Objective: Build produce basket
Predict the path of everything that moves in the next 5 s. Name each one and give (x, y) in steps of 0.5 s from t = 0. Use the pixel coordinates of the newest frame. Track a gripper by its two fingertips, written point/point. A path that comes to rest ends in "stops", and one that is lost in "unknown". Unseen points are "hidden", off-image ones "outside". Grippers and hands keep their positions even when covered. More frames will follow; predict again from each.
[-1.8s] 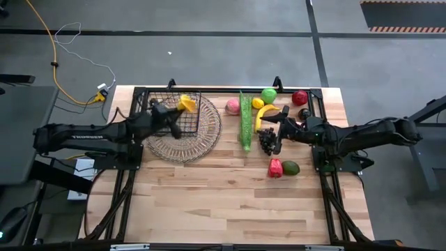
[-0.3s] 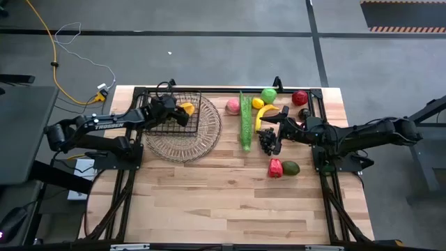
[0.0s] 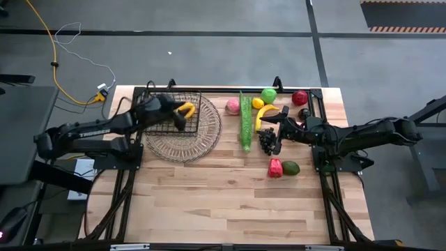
yellow banana: (263, 115) (263, 115) (263, 115) (263, 115) (263, 115) (266, 116) (270, 118) (257, 121) (242, 125) (226, 129) (217, 138)
round bright green fruit: (268, 96) (268, 96) (268, 96) (268, 96) (268, 96) (273, 96) (285, 106) (285, 112) (283, 116) (282, 121) (282, 122)
robot's left gripper: (186, 104)/(191, 110) (191, 122)/(191, 132) (191, 118)/(191, 129) (190, 116)/(191, 127) (190, 116)/(192, 126) (190, 116)/(192, 126) (190, 116)/(192, 126) (190, 116)/(192, 126) (191, 119)/(192, 129) (203, 125)/(203, 135) (214, 127)/(214, 141)
robot's right gripper: (256, 130)/(259, 119) (256, 130)/(259, 119) (267, 108)/(275, 104) (266, 112)/(275, 111) (257, 114)/(266, 112) (257, 116)/(266, 115) (262, 119)/(267, 117) (252, 117)/(256, 114) (237, 125)/(240, 120) (225, 135)/(226, 129) (215, 144)/(215, 138)

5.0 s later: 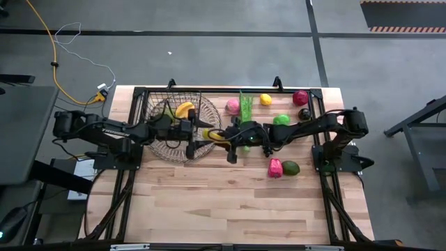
yellow banana: (217, 138) (217, 138) (213, 135) (200, 127) (190, 122) (183, 123) (177, 124) (172, 125) (170, 126) (178, 126) (179, 126)
robot's left gripper: (214, 127)/(214, 141) (214, 132)/(214, 140) (211, 126)/(211, 133) (191, 120)/(192, 126) (182, 115)/(183, 121) (174, 103)/(178, 108) (168, 108)/(172, 112) (167, 118)/(171, 121) (166, 116)/(171, 121) (169, 110)/(175, 116) (182, 110)/(184, 118)
robot's right gripper: (215, 144)/(215, 137) (215, 144)/(216, 138) (216, 142)/(218, 131) (233, 134)/(236, 123) (247, 129)/(251, 118) stops

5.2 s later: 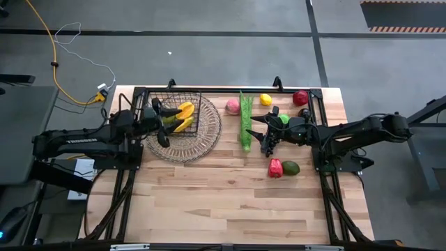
robot's right gripper: (246, 129)/(250, 118) (246, 129)/(250, 118) (246, 129)/(250, 118) (247, 127)/(251, 116) (247, 127)/(251, 116) (247, 127)/(251, 116) (246, 127)/(251, 116) (248, 122)/(253, 112) (259, 110)/(267, 106) (263, 102)/(272, 98) (262, 102)/(270, 96)

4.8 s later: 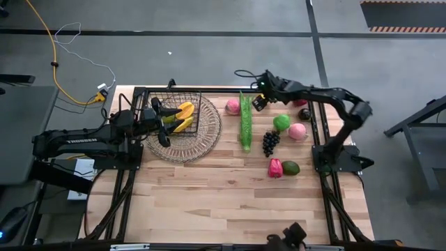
yellow lemon: (266, 100) (266, 100) (266, 100) hidden (258, 98) (255, 103) (251, 107) (251, 107) (251, 107) (250, 108) (247, 111)
robot's left gripper: (182, 111)/(184, 119) (182, 111)/(184, 120) (182, 111)/(184, 120) (182, 112)/(185, 121) (182, 111)/(185, 120) (182, 111)/(185, 120) (182, 111)/(185, 120) (182, 111)/(185, 120) (182, 111)/(185, 120) (187, 112)/(190, 125) (191, 111)/(194, 126)
robot's right gripper: (260, 100)/(268, 94) (264, 103)/(272, 97) (266, 103)/(272, 98) (268, 106)/(272, 103) (255, 105)/(258, 101) (250, 111)/(253, 107) (250, 111)/(252, 107) (250, 111)/(252, 107) (250, 112)/(252, 108) stops

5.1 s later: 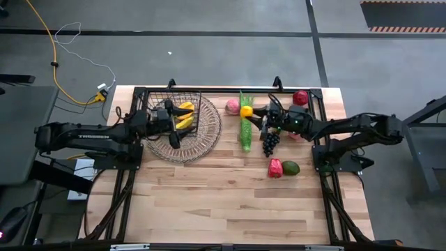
yellow lemon: (246, 112) (228, 121) (218, 129) (218, 130) (212, 124) (199, 117) (192, 117) (191, 122) (190, 125) stops
robot's left gripper: (193, 111)/(196, 126) (209, 118)/(210, 134) (218, 122)/(219, 138) (219, 126)/(219, 134) (213, 120)/(214, 126) (197, 114)/(198, 120) (190, 112)/(192, 117) (186, 117)/(189, 122) (187, 116)/(192, 124) (192, 109)/(194, 120) (188, 110)/(190, 123)
robot's right gripper: (245, 116)/(247, 111) (224, 128)/(224, 123) (219, 135)/(219, 129) (219, 135)/(219, 129) (223, 133)/(225, 123) (242, 123)/(244, 114) stops

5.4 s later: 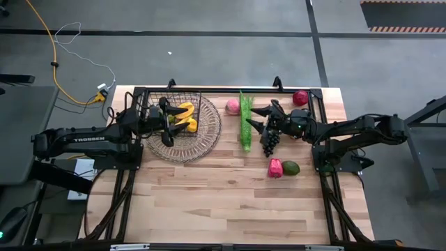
robot's right gripper: (246, 118)/(250, 109) (249, 111)/(254, 104) (249, 117)/(255, 111) (254, 115)/(261, 109) (260, 117)/(267, 111) (263, 117)/(277, 108) (262, 119)/(276, 110) (263, 117)/(277, 110) stops

